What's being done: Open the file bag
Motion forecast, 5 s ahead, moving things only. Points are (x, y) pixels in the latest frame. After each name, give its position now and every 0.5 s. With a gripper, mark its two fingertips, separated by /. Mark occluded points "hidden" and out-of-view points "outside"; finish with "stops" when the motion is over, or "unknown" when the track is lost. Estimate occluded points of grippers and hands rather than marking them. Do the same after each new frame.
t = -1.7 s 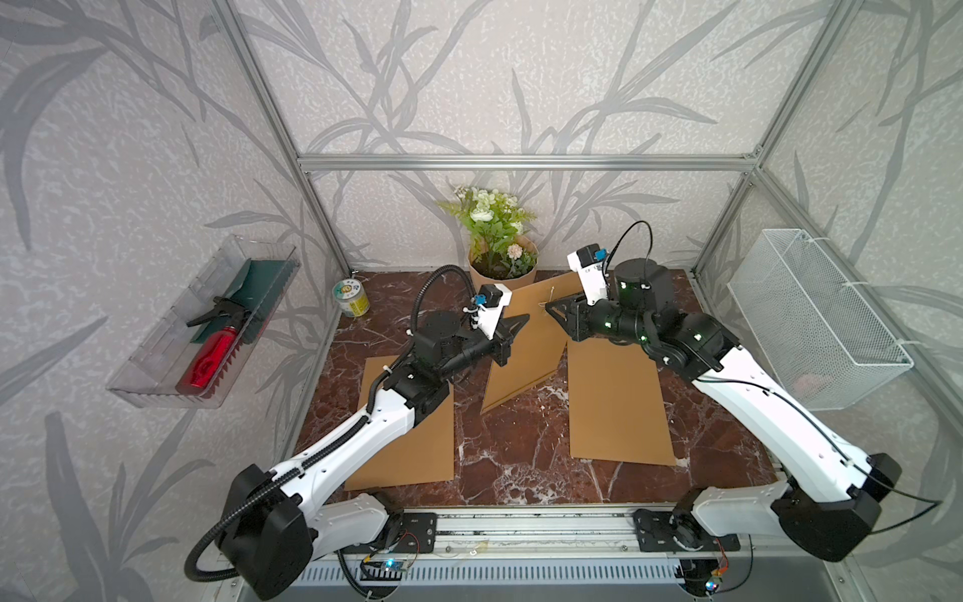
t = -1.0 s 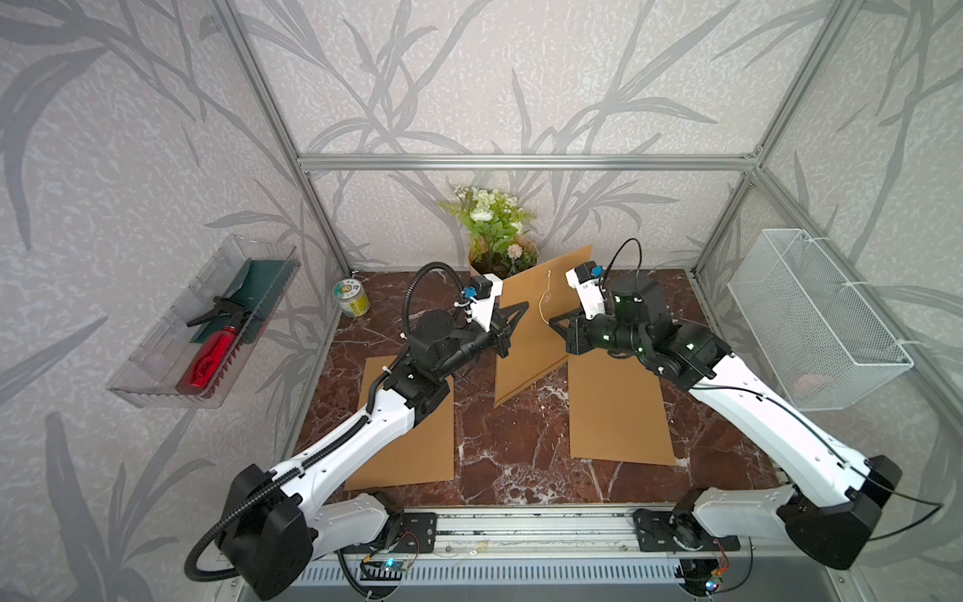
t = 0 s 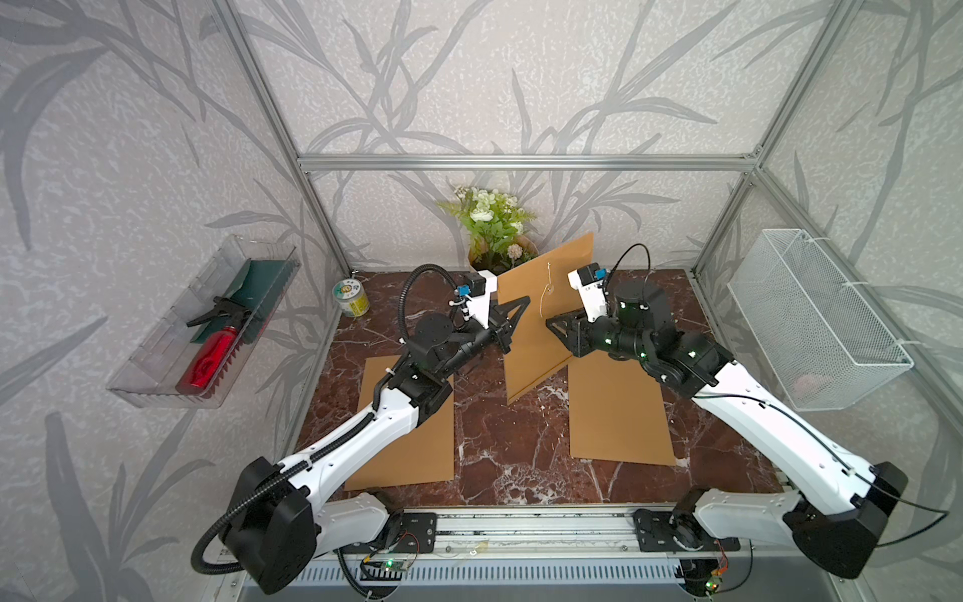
brown paper file bag with string: (542, 315) (540, 310) (540, 307) (543, 305) (542, 299) (542, 296) (542, 300) (543, 312) (543, 325) (545, 332) (547, 336)
robot's right gripper: (546, 322)/(554, 319) (534, 313)/(545, 308) (534, 310)/(542, 306) (541, 305)/(541, 305) (536, 305)/(537, 305) (531, 308)/(531, 308) (555, 312)/(555, 312) (567, 306)/(567, 306) (571, 294)/(572, 294) (574, 286)/(574, 286) (568, 280)/(569, 280)

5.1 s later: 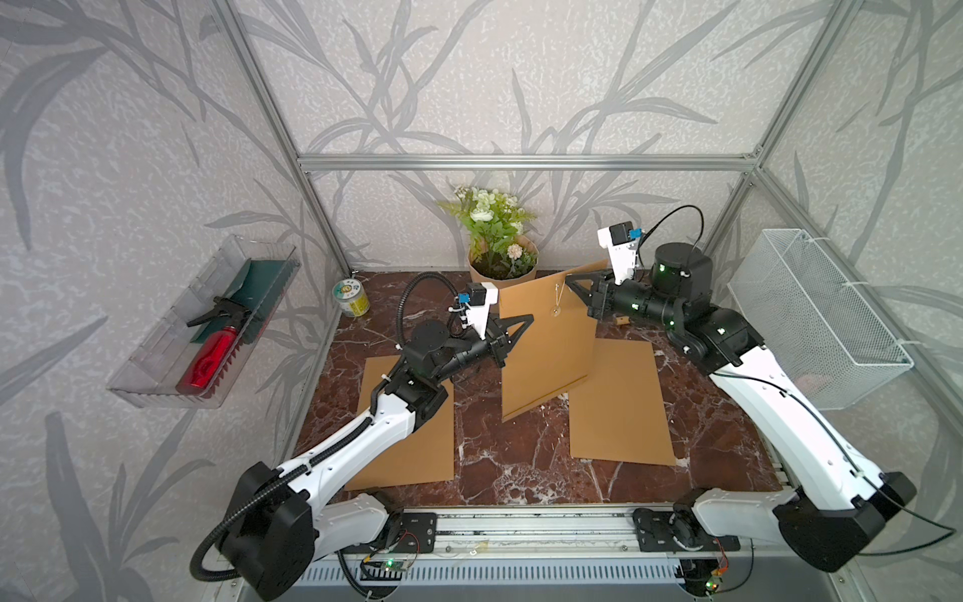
brown paper file bag with string: (548, 337) (548, 343) (543, 334) (540, 319) (537, 313) (534, 310) (531, 308) (528, 307) (526, 308) (525, 315) (522, 319)
robot's left gripper: (531, 317)/(532, 318) (533, 317)/(533, 317) (528, 309)/(529, 309) (524, 302)/(524, 302) (520, 298)/(521, 298) (517, 295)/(518, 296) (514, 293)/(515, 294) (510, 291)/(511, 292) (504, 289)/(505, 290) (506, 299)/(506, 299) (511, 307)/(511, 307)
robot's right gripper: (566, 279)/(566, 279) (544, 283)/(545, 283) (537, 299)/(538, 299) (539, 319)/(540, 319) (540, 327)/(541, 327) (544, 326)/(545, 326) (547, 325)/(548, 324) (551, 323)/(551, 323) (556, 324)/(557, 324) (579, 313)/(580, 313) (589, 313)/(602, 309)

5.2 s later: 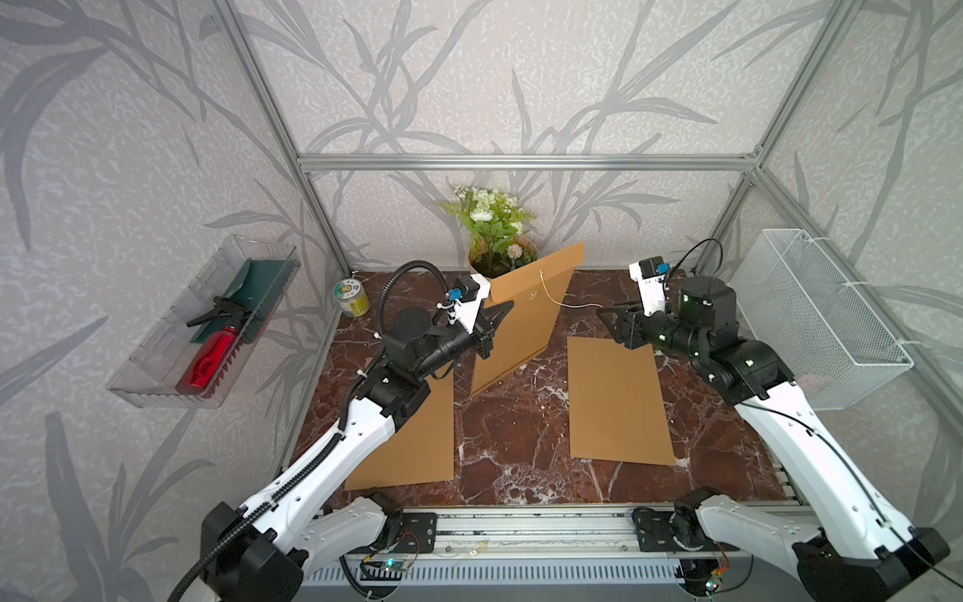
brown paper file bag with string: (521, 319) (515, 315) (512, 312) (512, 307) (524, 315) (527, 318) (530, 321) (533, 323) (535, 323) stops
robot's left gripper: (511, 302)/(511, 303) (509, 300)/(510, 301) (505, 295)/(505, 296) (503, 291)/(503, 292) (509, 297)/(510, 298) (512, 302)/(513, 302) (515, 305)/(516, 306) (517, 308)/(518, 309) (518, 311)/(518, 312) (520, 314)/(520, 315) (524, 321)/(524, 322)
robot's right gripper: (597, 311)/(614, 307) (608, 319)/(628, 316) (603, 320)/(623, 318) (595, 315)/(614, 312) (582, 297)/(595, 290) (575, 287)/(586, 282) (576, 271)/(586, 265) (580, 268)/(588, 260) stops

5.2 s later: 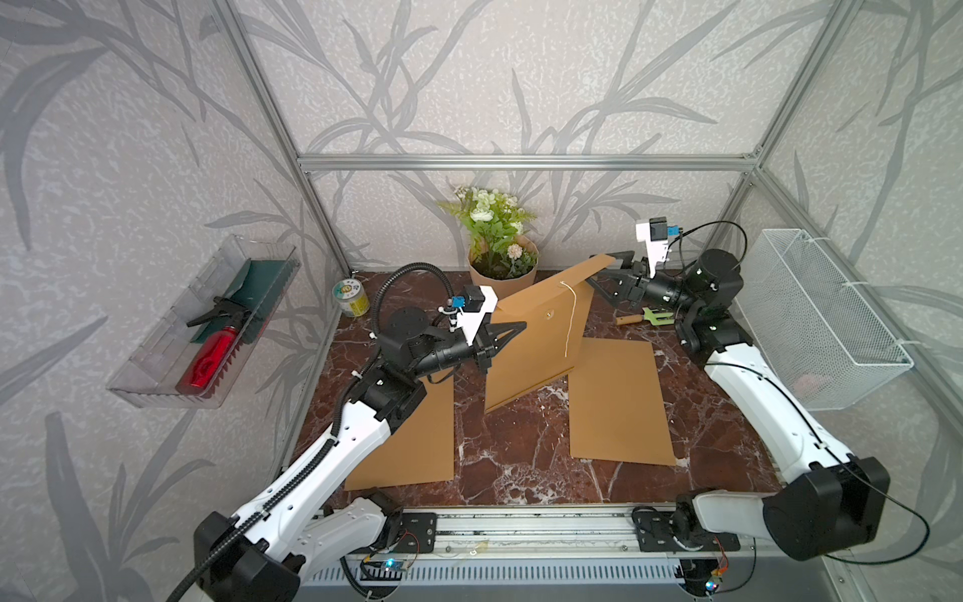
brown paper file bag with string: (540, 331) (541, 343) (539, 346) (540, 348) (543, 343) (543, 354) (545, 345) (546, 334) (545, 330) (541, 330) (537, 327)
robot's left gripper: (525, 325)/(525, 326) (525, 328)/(526, 329) (523, 329)/(523, 330) (522, 327)/(522, 327) (520, 326)/(521, 327) (510, 311)/(518, 324) (516, 298)/(524, 311) (524, 289)/(526, 292) (521, 289)/(521, 290) (501, 281)/(502, 282) (494, 276)/(494, 277)
robot's right gripper: (583, 273)/(589, 259) (581, 279)/(589, 263) (587, 285)/(592, 268) (588, 292)/(590, 278) (588, 292)/(588, 288) (588, 292)/(588, 291) (587, 291)/(587, 291) (583, 291)/(583, 290) (580, 298)/(581, 284) (581, 305)/(584, 286) (575, 310)/(576, 295)

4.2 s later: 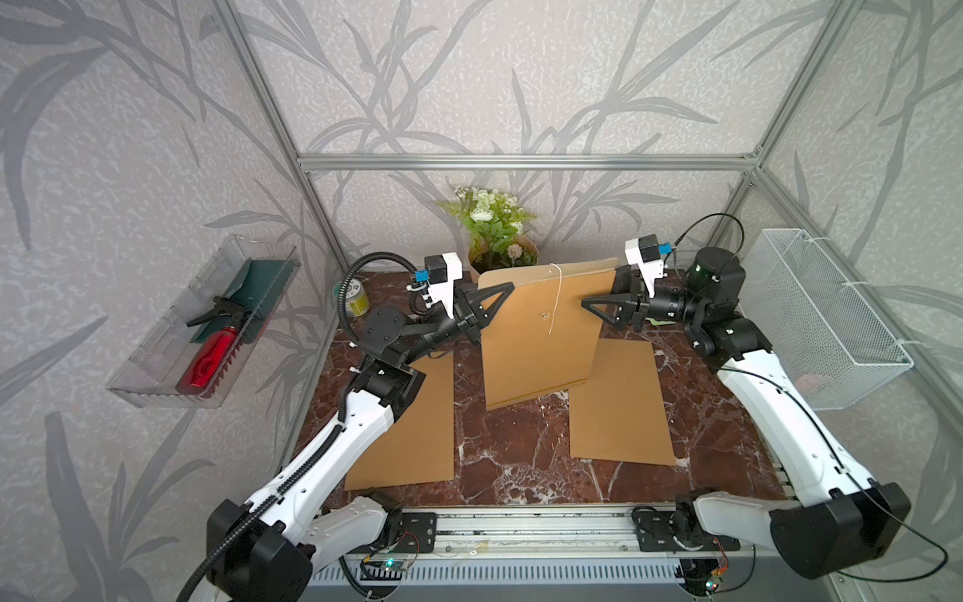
brown paper file bag with string: (543, 331) (539, 329) (535, 326) (536, 333) (545, 352) (545, 375) (532, 396) (521, 401) (517, 404) stops
robot's left gripper: (510, 284)/(511, 285) (497, 279)/(497, 279) (491, 275)/(491, 275) (480, 270)/(484, 274) (456, 278)/(469, 286) (440, 286)/(456, 294) (438, 290)/(455, 298) (438, 292)/(455, 300) (438, 292)/(456, 300) (443, 293)/(460, 300) (490, 313)/(503, 319)
robot's right gripper: (582, 302)/(586, 282) (577, 307)/(580, 290) (574, 310)/(574, 304) (577, 320)/(577, 320) (578, 333)/(579, 333) (574, 360)/(574, 360) (556, 377)/(556, 377) (548, 375)/(548, 375) (544, 378)/(549, 381) (551, 380)/(563, 385) (595, 370)/(613, 379)

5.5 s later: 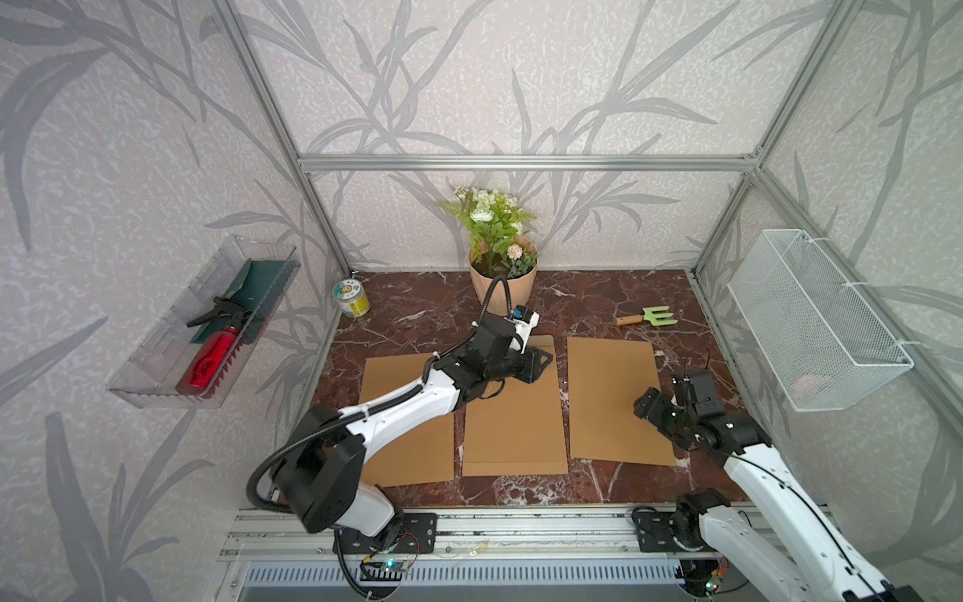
plain brown paper file bag: (618, 400) (618, 400) (619, 400) (620, 400) (620, 400) (620, 400) (620, 393) (621, 389) (623, 385) (624, 378) (626, 375)
robot's left gripper: (538, 353)/(551, 358) (573, 362)/(584, 365) (578, 374)/(586, 377) stops
robot's right gripper: (637, 403)/(665, 425) (660, 433)/(684, 465) (664, 434)/(681, 469) (657, 447)/(678, 482) (650, 452)/(671, 487) (646, 443)/(662, 476) (640, 427)/(650, 452) (641, 422)/(649, 444) (642, 417)/(650, 436) (643, 402)/(651, 418) (645, 401)/(648, 408)

